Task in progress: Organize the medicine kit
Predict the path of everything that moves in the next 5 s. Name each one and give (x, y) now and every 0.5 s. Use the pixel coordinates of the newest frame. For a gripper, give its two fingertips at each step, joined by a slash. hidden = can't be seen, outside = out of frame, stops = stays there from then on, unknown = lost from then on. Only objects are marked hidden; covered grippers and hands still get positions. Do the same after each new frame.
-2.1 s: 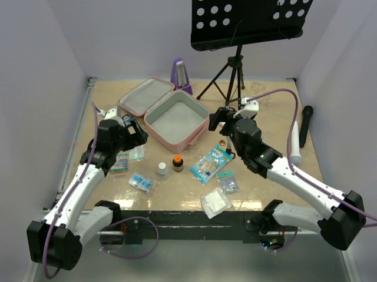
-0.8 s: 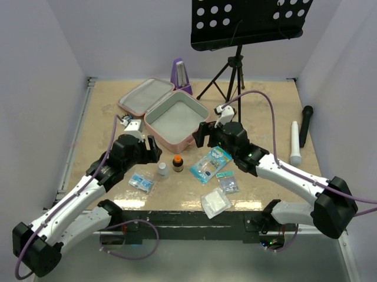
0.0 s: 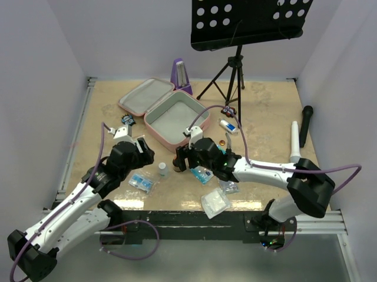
brown bottle with orange cap: (178, 163) (178, 163) (178, 163) (177, 151) (176, 136) (174, 125) (171, 125) (170, 126) stops
robot's left gripper: (138, 155)/(153, 152) (138, 156)/(152, 152) (137, 158)/(151, 154) (134, 155)/(148, 151) (131, 149)/(146, 144) (129, 148)/(143, 142) (130, 150)/(144, 144) (132, 151)/(146, 146) stops
robot's right gripper: (175, 160)/(189, 153) (174, 159)/(184, 152) (176, 157)/(180, 155) (175, 142)/(180, 139) (177, 121)/(182, 120) (169, 118)/(174, 116) (166, 119)/(171, 117) (163, 120)/(168, 118) (158, 120)/(170, 114) (168, 123)/(181, 118) (163, 149)/(176, 141)

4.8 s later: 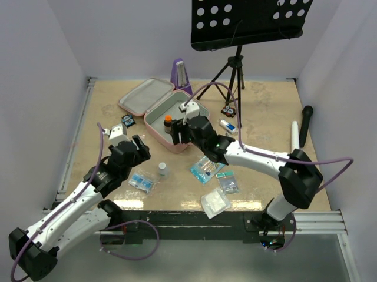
robot's left gripper: (133, 152)/(147, 147) (131, 155)/(147, 148) (130, 156)/(145, 148) (130, 156)/(145, 149) (132, 156)/(147, 149) (134, 157)/(149, 151) (134, 158)/(150, 151) (135, 158)/(150, 152) (136, 158)/(151, 152) (144, 148)/(160, 141) (146, 145)/(161, 137)
robot's right gripper: (170, 132)/(183, 127) (160, 164)/(172, 154) (157, 171)/(168, 163) (159, 166)/(163, 163) (172, 128)/(178, 126) (184, 110)/(188, 108) (185, 103)/(190, 101) (179, 103)/(191, 99) (181, 97)/(195, 94) (190, 113)/(202, 111) (183, 117)/(197, 114)

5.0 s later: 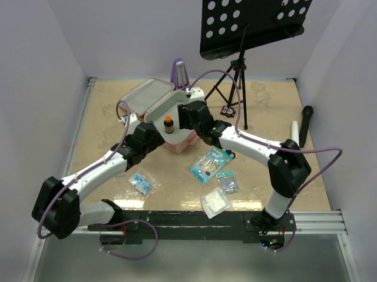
brown bottle with orange cap: (168, 125) (168, 125) (167, 126) (163, 131) (161, 135) stops
pink medicine case: (165, 115) (165, 115) (163, 116) (163, 120) (164, 123) stops
robot's left gripper: (145, 145)/(160, 137) (148, 141)/(162, 133) (151, 139)/(158, 136) (148, 143)/(151, 142) stops
robot's right gripper: (181, 118)/(194, 116) (171, 125)/(184, 121) (180, 132)/(193, 129) (190, 130)/(198, 128) (194, 132)/(196, 132) (193, 120)/(194, 120) (187, 112)/(189, 112) (186, 118)/(194, 117) (165, 132)/(176, 128) (160, 137)/(172, 133) (159, 134)/(166, 131)

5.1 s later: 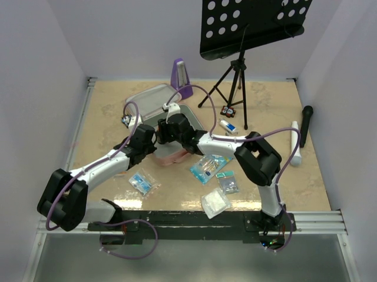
brown bottle with orange cap: (162, 135) hidden hidden (174, 129) (172, 128) (170, 128) hidden hidden hidden (178, 129) (178, 129)
robot's right gripper: (159, 133)/(167, 130) (157, 133)/(165, 130) (164, 129)/(172, 126) (169, 130)/(177, 125) (169, 128)/(180, 123) (171, 125)/(181, 120) (165, 127)/(168, 126) (169, 134)/(171, 133) (172, 132)/(175, 132) (168, 125)/(175, 124) (171, 127)/(180, 125)

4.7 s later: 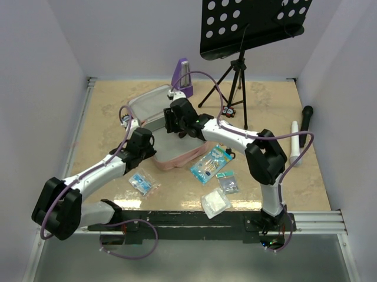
white and blue tube: (228, 126) hidden hidden hidden hidden hidden hidden hidden hidden hidden (176, 136)
robot's left gripper: (150, 149)/(153, 148) (147, 144)/(156, 141) (147, 145)/(155, 142) (149, 147)/(158, 144) (150, 147)/(158, 144) (150, 148)/(158, 145) (151, 148)/(159, 145) (151, 148)/(159, 145) (151, 148)/(159, 145) (148, 147)/(155, 144) (144, 145)/(151, 142)
robot's right gripper: (166, 126)/(174, 124) (179, 121)/(189, 119) (216, 123)/(230, 124) (220, 122)/(237, 125) (220, 126)/(236, 128) (222, 125)/(232, 126) (220, 123)/(235, 125) (220, 127)/(230, 128) (225, 125)/(229, 126) (202, 130)/(207, 129) (178, 141)/(183, 139)

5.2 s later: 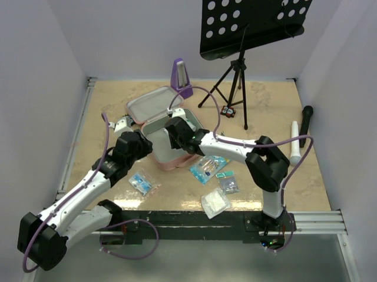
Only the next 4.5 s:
robot's left gripper: (143, 146)/(150, 143) (142, 146)/(150, 143) (142, 146)/(150, 143) (143, 148)/(151, 144) (143, 148)/(151, 144) (143, 148)/(151, 145) (143, 149)/(151, 146) (143, 149)/(150, 146) (140, 148)/(148, 144) (131, 143)/(141, 138)
robot's right gripper: (173, 141)/(178, 139) (169, 140)/(181, 137) (172, 137)/(179, 135) (176, 148)/(183, 145) (177, 147)/(182, 145) (175, 137)/(180, 135) (171, 133)/(176, 131) (160, 143)/(160, 143) (170, 138)/(170, 138) (163, 135)/(170, 132)

